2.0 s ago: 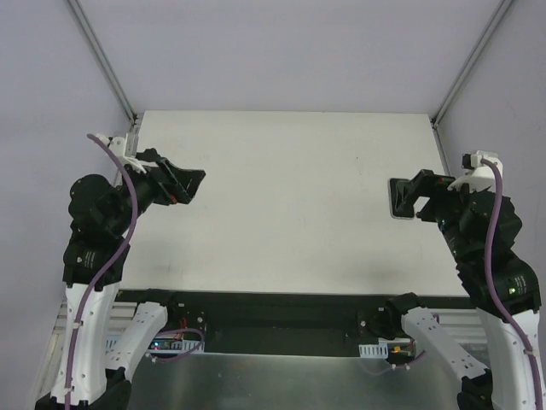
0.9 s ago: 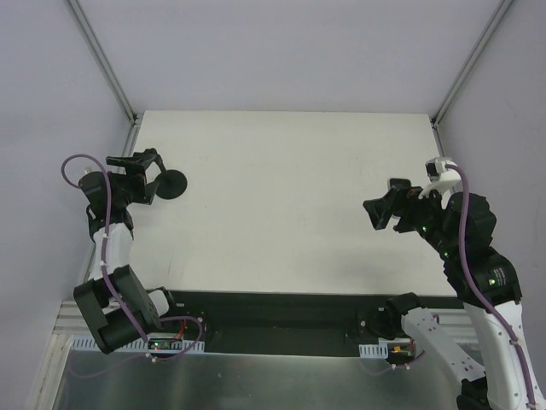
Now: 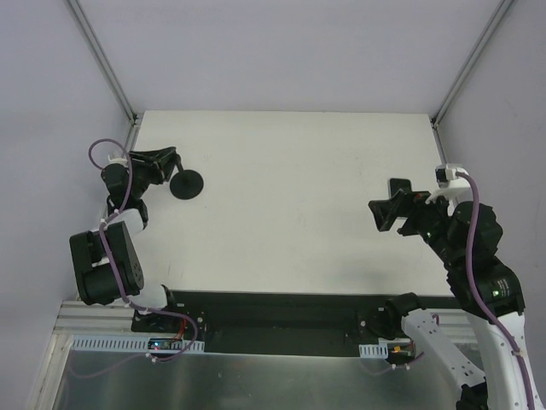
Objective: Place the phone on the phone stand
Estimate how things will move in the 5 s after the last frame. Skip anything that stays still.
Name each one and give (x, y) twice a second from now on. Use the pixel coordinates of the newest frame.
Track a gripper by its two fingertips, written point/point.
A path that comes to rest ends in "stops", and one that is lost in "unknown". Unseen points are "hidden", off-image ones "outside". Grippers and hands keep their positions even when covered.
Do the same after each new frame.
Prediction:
black phone stand: (183, 179) (254, 205) (262, 216) (249, 227) (244, 231) (250, 227) (262, 219) (276, 212) stops
robot's left gripper: (176, 154)/(174, 147) (248, 177)/(248, 170) (263, 189)/(268, 169) (216, 214)/(230, 202) (189, 214)/(214, 207) (186, 208)/(213, 204) (208, 201)/(234, 201) (232, 181)/(257, 182) (224, 163)/(248, 163) (240, 176)/(263, 183) (242, 178)/(268, 189)
robot's right gripper: (371, 201)/(402, 199) (356, 203)/(384, 202) (336, 210)/(362, 207) (274, 215)/(302, 208) (228, 225)/(256, 214) (242, 216)/(248, 214) (269, 202)/(272, 198) (284, 198)/(286, 193) (292, 207)/(309, 184) (383, 172)/(412, 180) (396, 185)/(421, 196)

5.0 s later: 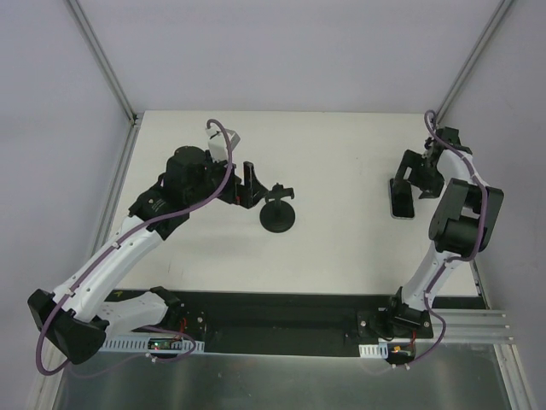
black smartphone: (402, 198) (401, 198) (399, 198) (396, 198) (387, 199) stops
robot's left gripper: (243, 179)/(268, 189) (242, 181)/(268, 191) (242, 181)/(268, 191) (240, 178)/(266, 189) (233, 173)/(258, 180) (236, 173)/(259, 180) (235, 172)/(259, 180) (234, 171)/(257, 179) (240, 176)/(262, 182) stops
robot's right gripper: (395, 186)/(419, 196) (391, 192)/(415, 200) (386, 198)/(410, 202) (389, 198)/(407, 201) (378, 200)/(397, 202) (371, 202)/(396, 204) (379, 201)/(382, 201) (370, 195)/(397, 198) (374, 198)/(400, 201) (376, 202)/(398, 205) (376, 202)/(395, 204)

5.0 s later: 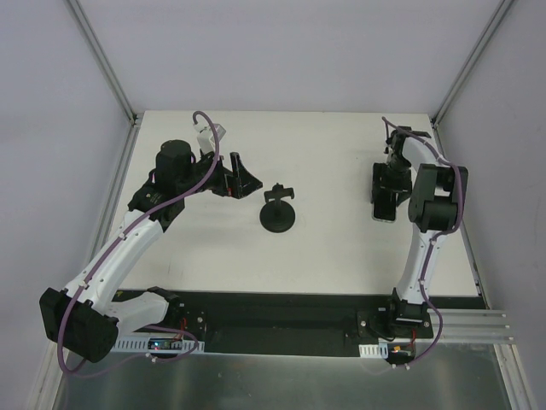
black smartphone: (385, 202) (381, 199) (369, 191) (348, 185) (339, 194) (336, 201) (330, 209) (314, 227) (308, 226) (300, 219) (270, 191)
robot's left gripper: (241, 176)/(262, 182) (242, 176)/(262, 182) (248, 174)/(266, 178) (304, 173)/(318, 180) (327, 182)/(339, 187) (340, 189)/(341, 190) (333, 199)/(334, 199) (316, 219)/(316, 221) (314, 220)/(313, 225) (316, 217)/(316, 218) (273, 174)/(275, 175)
robot's right gripper: (375, 202)/(395, 204) (374, 195)/(395, 198) (364, 184)/(385, 186) (333, 190)/(355, 186) (326, 200)/(348, 194) (326, 204)/(348, 199) (314, 223)/(339, 211) (301, 244)/(302, 240) (295, 243)/(295, 242) (292, 242)/(293, 241) (305, 226)/(327, 218)

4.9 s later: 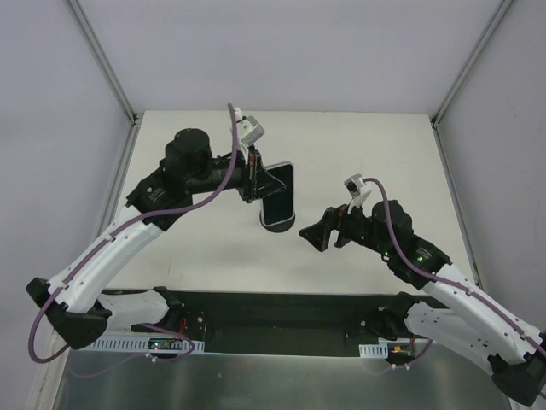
black phone stand: (278, 211) (278, 211) (277, 211) (271, 215) (267, 225) (267, 231) (268, 230) (270, 222) (289, 222) (292, 221) (289, 207)
black smartphone: (278, 194) (240, 181) (237, 181) (269, 202) (302, 212) (308, 206) (297, 208) (284, 208) (292, 205) (296, 202) (290, 182)
robot's left gripper: (286, 183)/(287, 185) (242, 170)/(244, 171) (238, 170)/(240, 171) (273, 191)/(274, 193) (309, 206)/(308, 209) (316, 201)/(315, 203) (308, 205)/(308, 207) (281, 197)/(283, 199) (293, 195)/(295, 197) (300, 197)/(302, 199) (288, 174)/(290, 175)
robot's right gripper: (300, 231)/(321, 220) (289, 198)/(307, 193) (286, 197)/(293, 195) (289, 195)/(289, 195) (291, 199)/(291, 199) (291, 203)/(291, 203) (294, 202)/(294, 202) (292, 201)/(293, 201) (311, 203)/(311, 203) (319, 206)/(320, 206) (292, 216)/(308, 216)

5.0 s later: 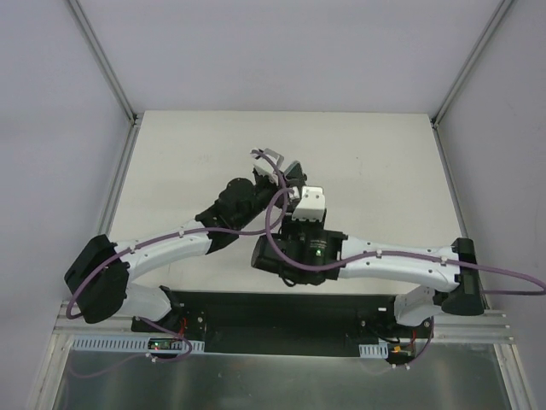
black phone stand: (290, 207) (271, 210) (279, 235) (240, 215) (189, 230) (164, 232) (152, 213) (136, 182) (129, 187) (132, 184) (133, 184)
black smartphone: (291, 181) (275, 192) (281, 222) (239, 190) (183, 204) (157, 209) (148, 182) (133, 152) (124, 158) stops
robot's left gripper: (292, 177)/(294, 178) (276, 181)/(278, 183) (286, 215)/(287, 217) (240, 181)/(242, 182) (171, 190)/(174, 189) (160, 198)/(162, 198) (143, 172)/(146, 172) (129, 140)/(131, 140) (119, 147)/(121, 147) (126, 148)/(128, 149) (99, 147)/(132, 146)
robot's right gripper: (295, 213)/(309, 214) (302, 223)/(325, 216) (287, 233)/(299, 213) (309, 158)/(334, 153) (313, 170)/(336, 168) (305, 171)/(326, 164) (306, 172)/(328, 163) stops

